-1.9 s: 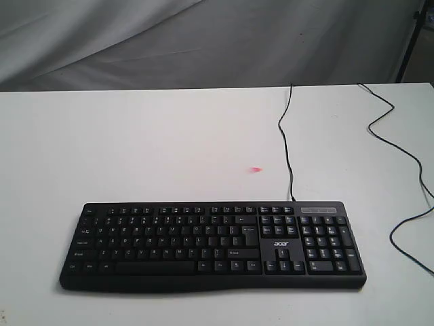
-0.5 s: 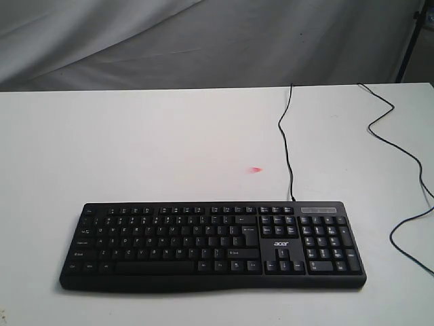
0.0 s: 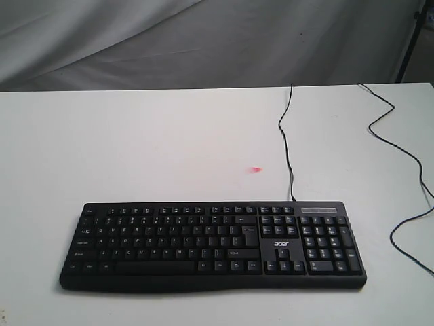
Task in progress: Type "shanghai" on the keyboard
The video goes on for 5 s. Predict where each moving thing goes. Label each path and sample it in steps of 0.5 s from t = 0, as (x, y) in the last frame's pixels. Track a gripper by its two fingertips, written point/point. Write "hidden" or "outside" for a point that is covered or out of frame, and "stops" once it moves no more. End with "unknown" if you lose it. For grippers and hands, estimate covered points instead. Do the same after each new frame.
robot's right gripper: outside outside outside outside outside outside outside (234, 54)/(234, 54) (190, 111)/(190, 111) (116, 152)/(116, 152) (73, 188)/(73, 188)

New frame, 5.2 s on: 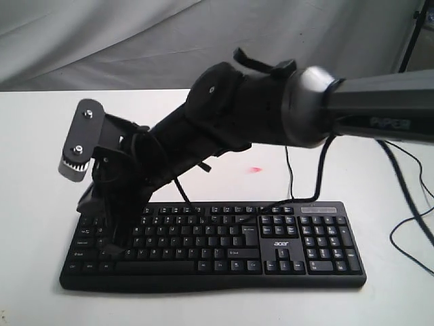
robot's right gripper: (83, 210)/(83, 210) (102, 229)/(102, 229) (96, 239)/(96, 239) (101, 240)/(101, 240) (104, 241)/(104, 241) (107, 243)/(107, 243) (101, 232)/(101, 232) (101, 232)/(101, 232) (103, 233)/(103, 233) (121, 228)/(121, 228) (148, 227)/(148, 227)

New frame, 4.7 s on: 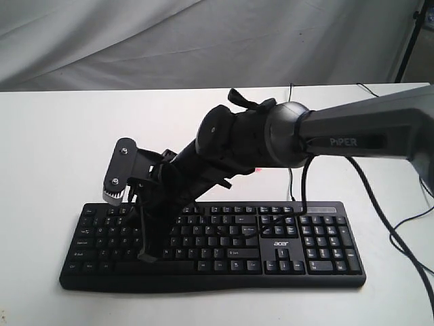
robot's right gripper: (132, 224)/(132, 224) (154, 227)/(154, 227) (157, 230)/(157, 230) (156, 230)/(156, 230) (157, 240)/(157, 240) (156, 240)/(156, 240) (156, 240)/(156, 240) (157, 243)/(157, 243) (153, 231)/(153, 231) (149, 230)/(149, 230) (136, 228)/(136, 228)

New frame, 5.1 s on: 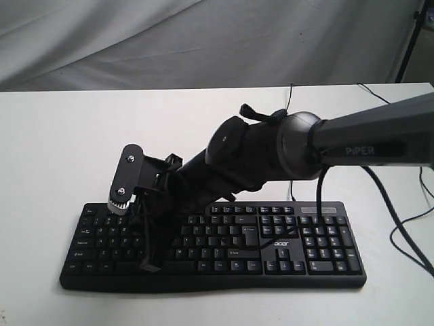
robot's right gripper: (133, 228)/(133, 228) (110, 230)/(110, 230) (90, 234)/(90, 234) (96, 238)/(96, 238) (97, 241)/(97, 241) (98, 243)/(98, 243) (89, 232)/(89, 232) (105, 230)/(105, 230) (138, 233)/(138, 233) (156, 245)/(156, 245) (155, 243)/(155, 243)

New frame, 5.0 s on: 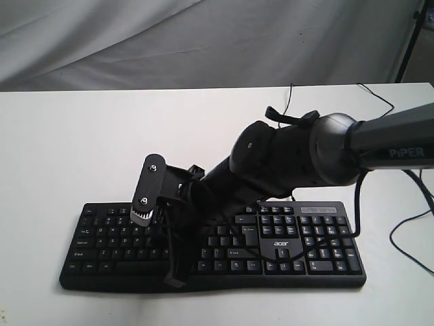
robot's right gripper: (156, 243)/(156, 243) (157, 242)/(157, 242) (159, 249)/(159, 249) (159, 250)/(159, 250) (162, 254)/(162, 254) (158, 243)/(158, 243) (155, 240)/(155, 240) (147, 235)/(147, 235) stops

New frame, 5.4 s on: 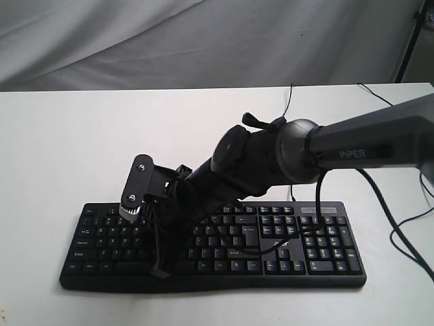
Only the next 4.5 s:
robot's right gripper: (146, 238)/(146, 238) (146, 239)/(146, 239) (147, 242)/(147, 242) (144, 235)/(144, 235) (149, 236)/(149, 236) (157, 238)/(157, 238) (157, 238)/(157, 238) (158, 241)/(158, 241) (158, 241)/(158, 241) (155, 237)/(155, 237)

